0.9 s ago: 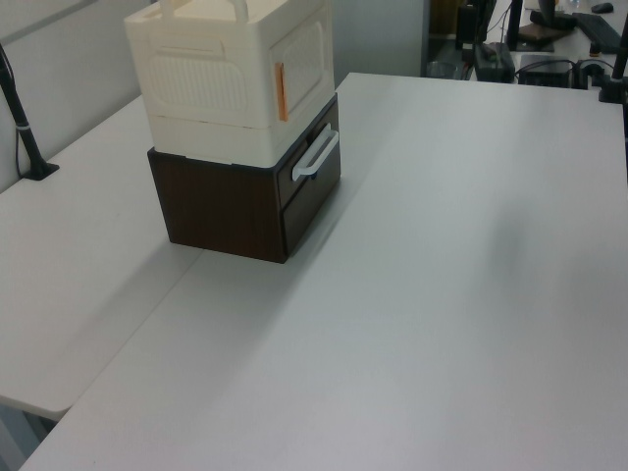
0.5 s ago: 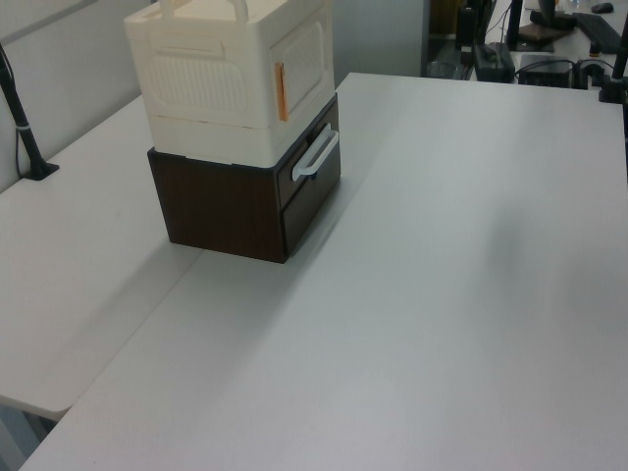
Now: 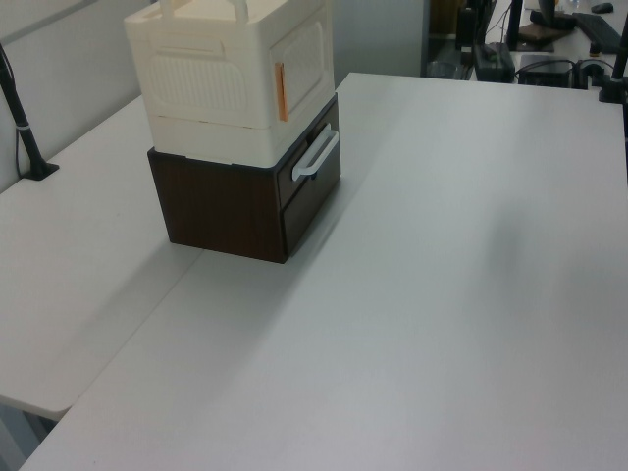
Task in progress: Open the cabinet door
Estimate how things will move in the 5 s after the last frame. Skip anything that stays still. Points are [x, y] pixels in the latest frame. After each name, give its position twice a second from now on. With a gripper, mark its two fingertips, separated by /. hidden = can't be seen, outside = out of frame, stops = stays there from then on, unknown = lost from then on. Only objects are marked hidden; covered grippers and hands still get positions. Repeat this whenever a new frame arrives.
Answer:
cream cabinet door with orange handle: [303, 66] [303, 66] [303, 66] [303, 66] [303, 66] [303, 66] [303, 66] [303, 66] [303, 66] [307, 67] [331, 68]
gripper: [478, 45]/[467, 64] [462, 49]/[452, 67] [396, 61]/[382, 79] [341, 66]/[323, 85] [317, 73]/[296, 95] [309, 74]/[287, 94] [296, 76]/[278, 96] [286, 78]/[272, 91] [283, 84]/[276, 90] [295, 88]/[291, 92] [361, 83]/[343, 96]

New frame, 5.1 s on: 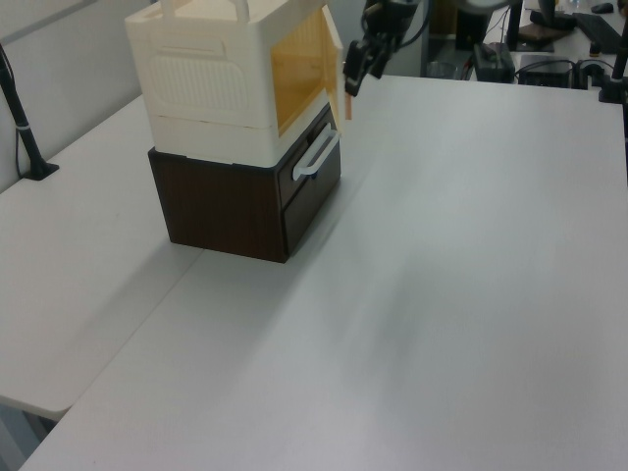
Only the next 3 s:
cream cabinet door with orange handle: [336, 68] [356, 65] [368, 62] [374, 59] [390, 48] [390, 43] [391, 41]
gripper: [374, 77]/[353, 93] [420, 13]/[398, 29] [389, 16]/[369, 31] [386, 49]/[367, 67] [417, 53]/[399, 73] [429, 71]/[412, 93] [458, 70]/[445, 90]

